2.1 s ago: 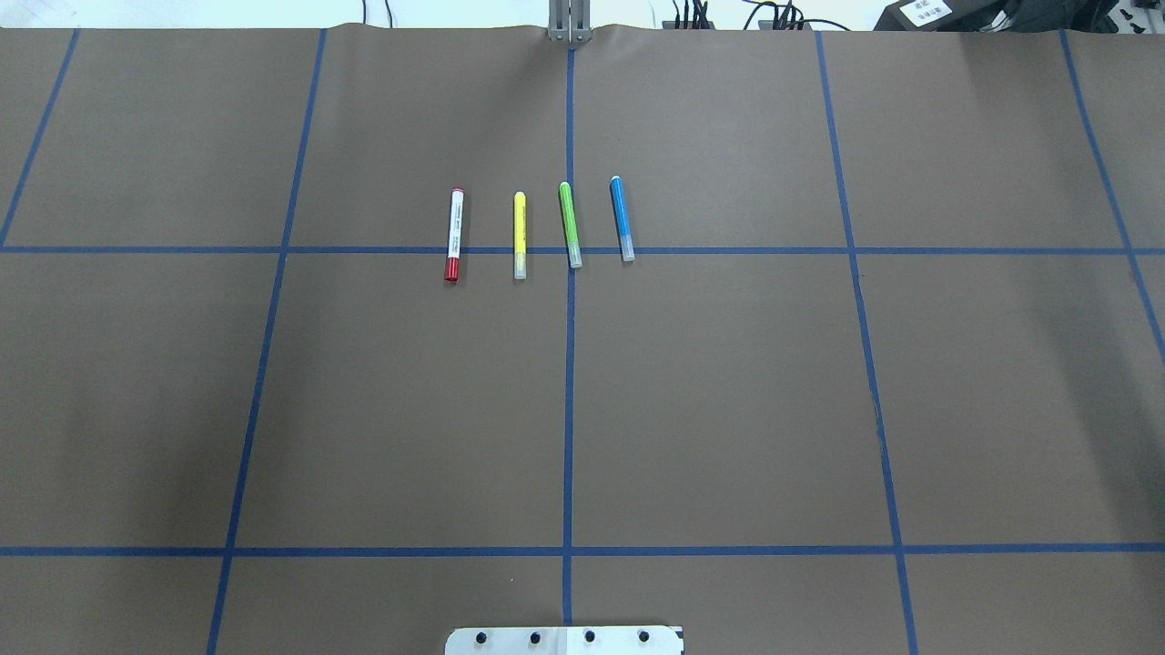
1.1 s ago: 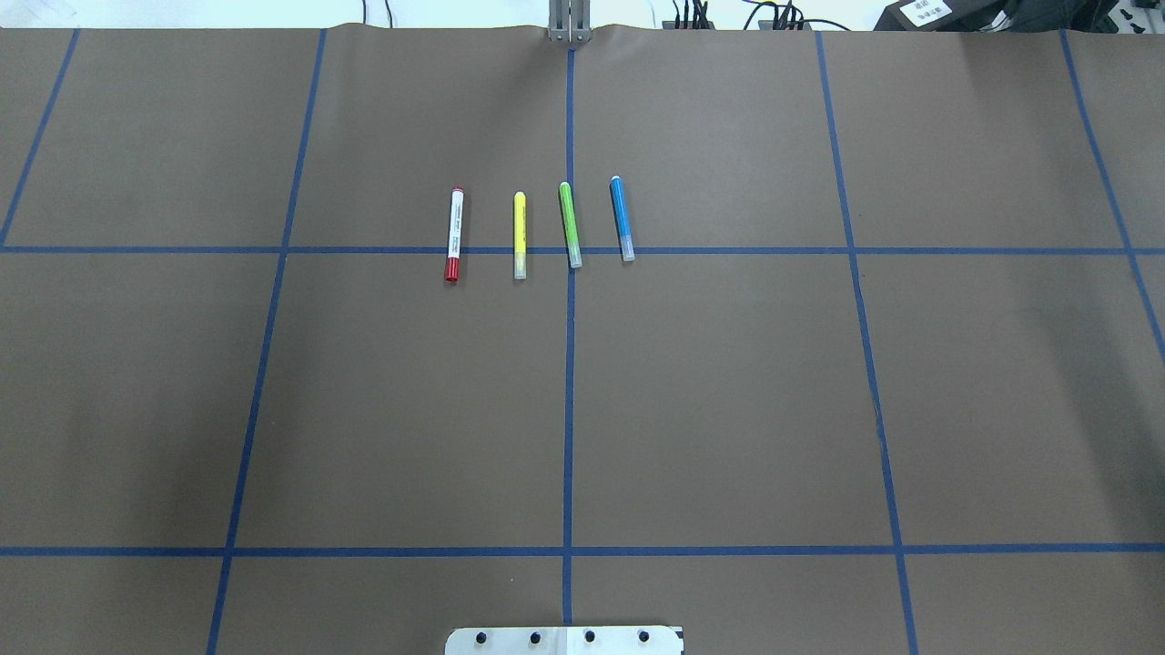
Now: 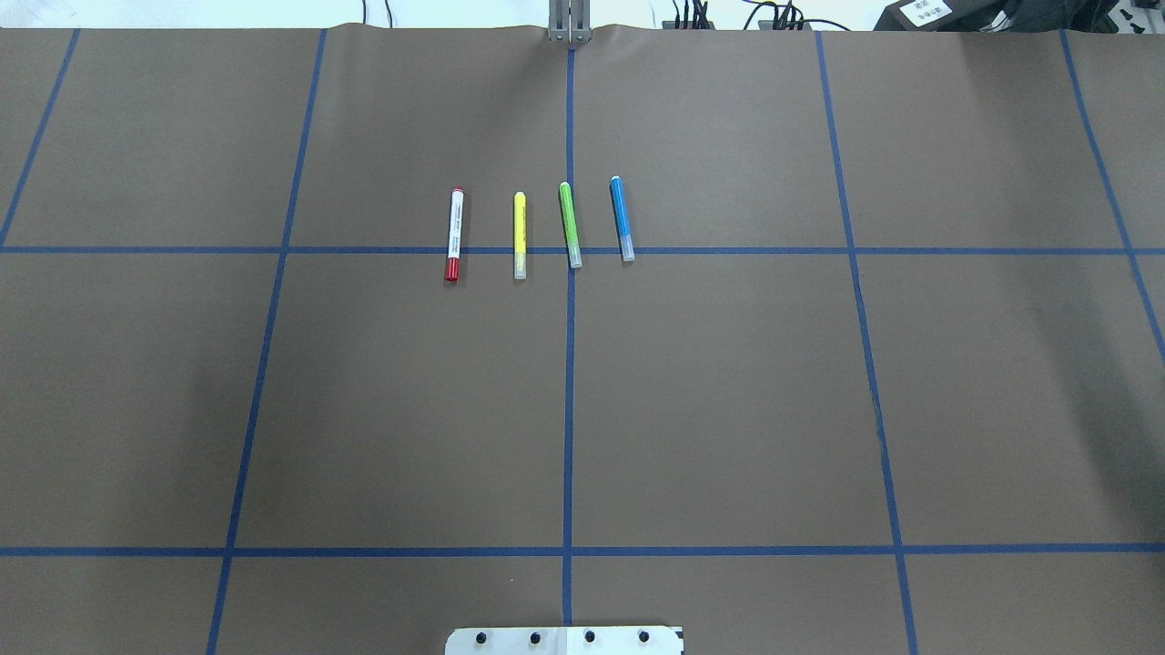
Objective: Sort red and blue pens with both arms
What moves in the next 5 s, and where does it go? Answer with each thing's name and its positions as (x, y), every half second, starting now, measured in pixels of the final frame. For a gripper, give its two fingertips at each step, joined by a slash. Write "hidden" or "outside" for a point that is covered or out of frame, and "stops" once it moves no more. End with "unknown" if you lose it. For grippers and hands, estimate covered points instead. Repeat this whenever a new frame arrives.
left gripper: outside (36, 196)/(109, 200) (228, 245)/(305, 247) (304, 258)/(383, 260) (372, 263)/(442, 263) (421, 267)/(478, 267) (432, 272)/(472, 272) (440, 275)/(466, 275) (442, 276)/(463, 276) stops

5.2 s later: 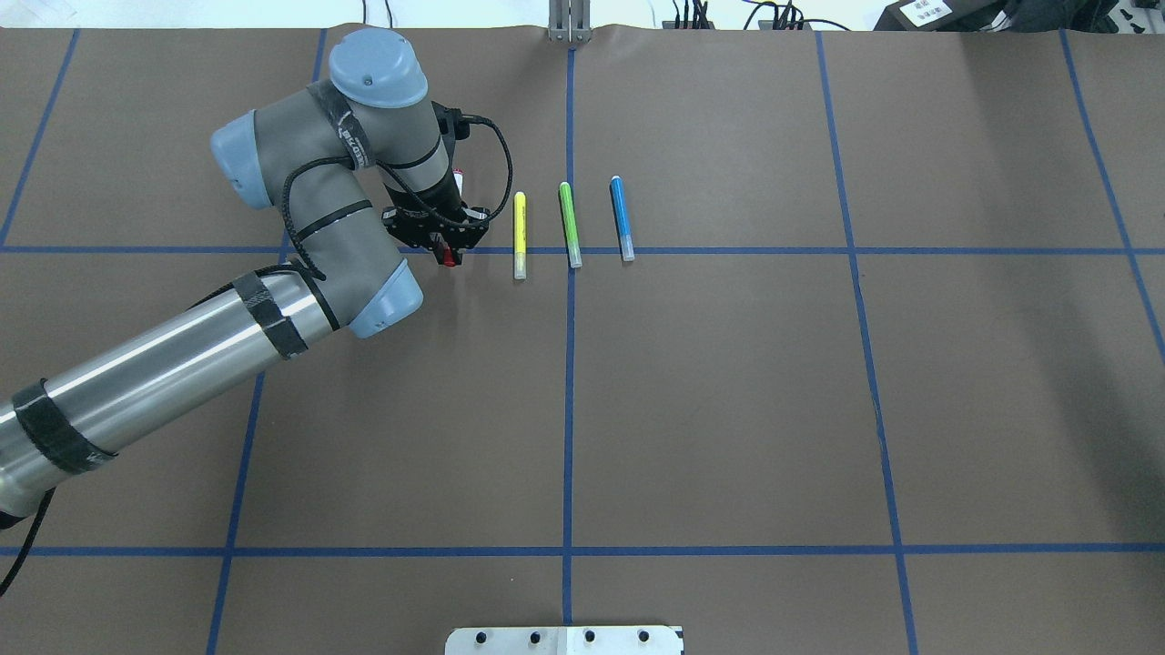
white marker with red cap: (453, 220) (387, 214) (218, 249) (84, 278) hidden hidden hidden hidden hidden hidden hidden
left gripper: (440, 262)/(459, 262) (366, 257)/(384, 260) (182, 289)/(197, 298) (36, 317)/(49, 329) outside outside outside outside outside outside outside

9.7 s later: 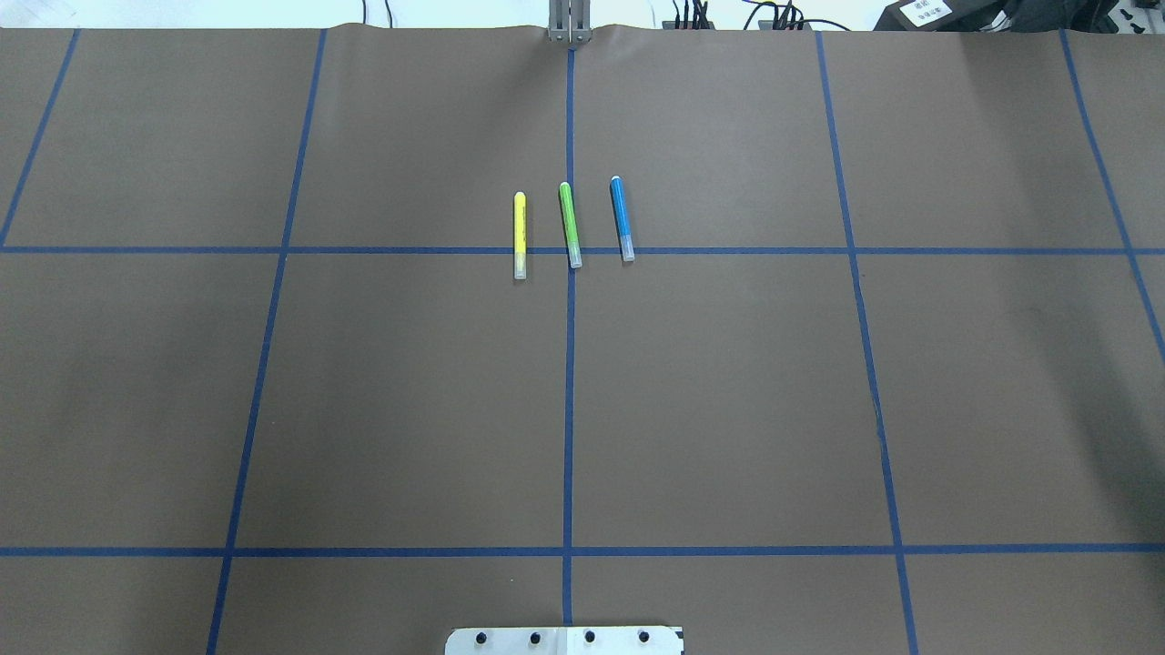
right gripper: outside outside (1151, 229)/(1163, 230) (1113, 197)/(1163, 199) (1052, 183)/(1118, 185) (873, 176)/(951, 181) (738, 170)/(822, 173) (651, 156)/(733, 159) (614, 171)/(693, 172) (593, 205)/(667, 204) (585, 231)/(653, 229)

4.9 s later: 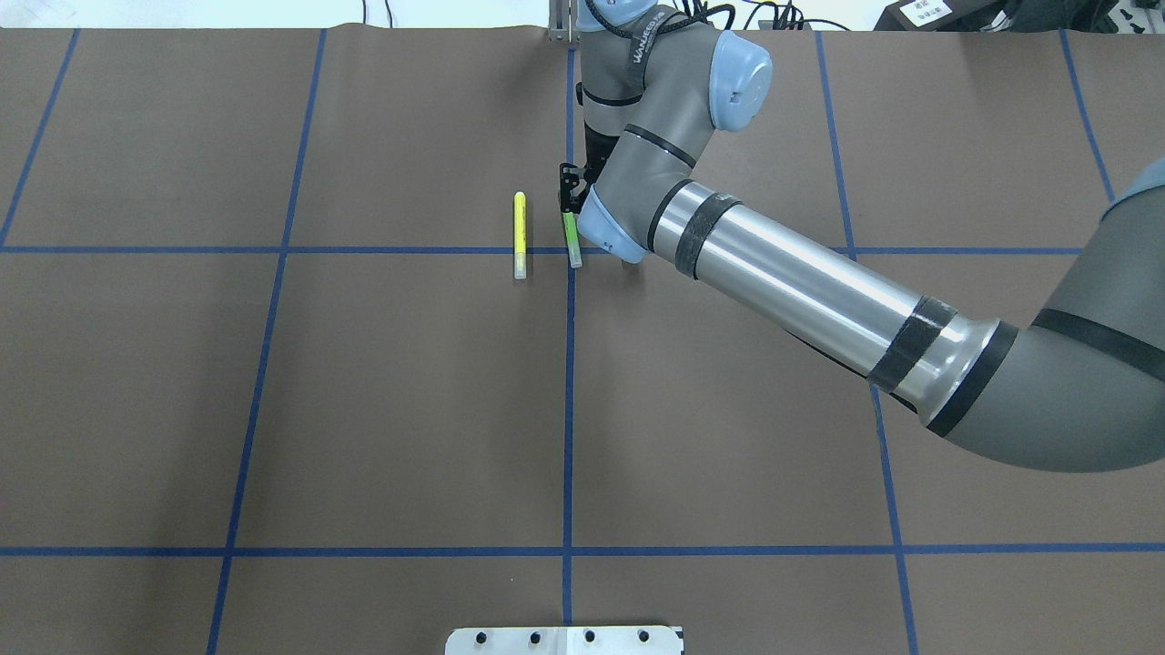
right gripper: (584, 229)/(653, 227) (590, 243)/(649, 241) (599, 246)/(644, 244) (602, 245)/(643, 243) (605, 244)/(643, 242) (610, 251)/(640, 249) (613, 256)/(638, 255) (616, 258)/(637, 257) (617, 258)/(636, 257) (619, 258)/(635, 257) (678, 246)/(695, 244)

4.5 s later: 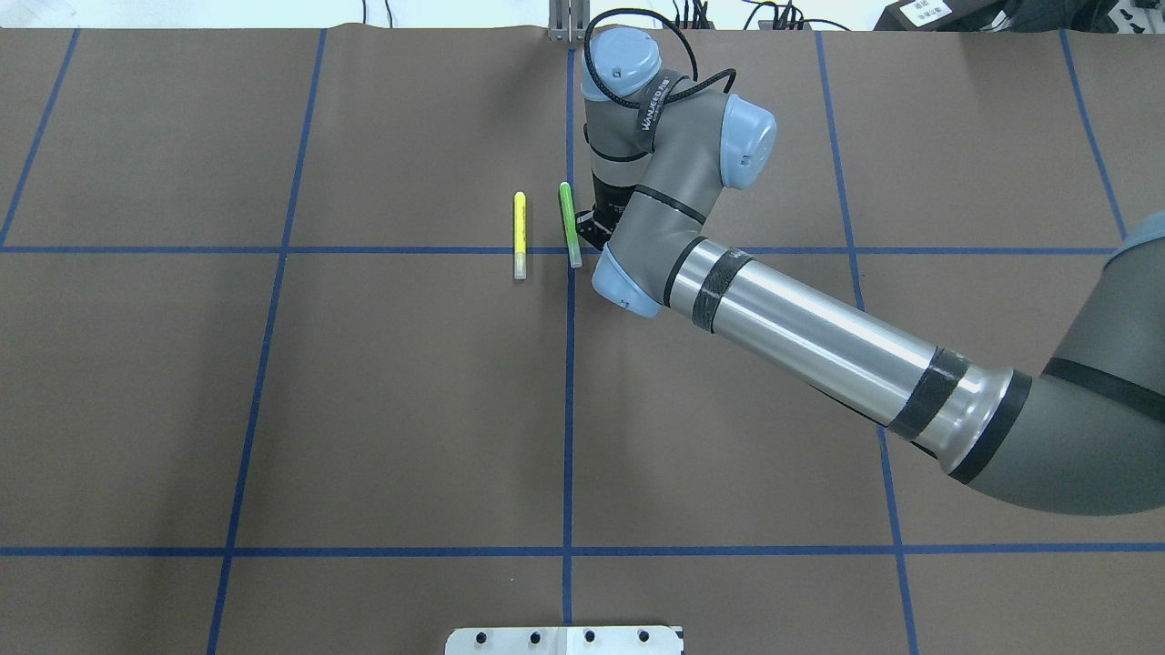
blue pen: hidden hidden hidden (818, 170) (976, 173) (1161, 207) hidden hidden hidden hidden hidden
right gripper: (619, 258)/(635, 257) (681, 246)/(698, 243) (744, 233)/(761, 230) (833, 223)/(850, 218) (974, 220)/(988, 211) outside outside outside outside outside outside

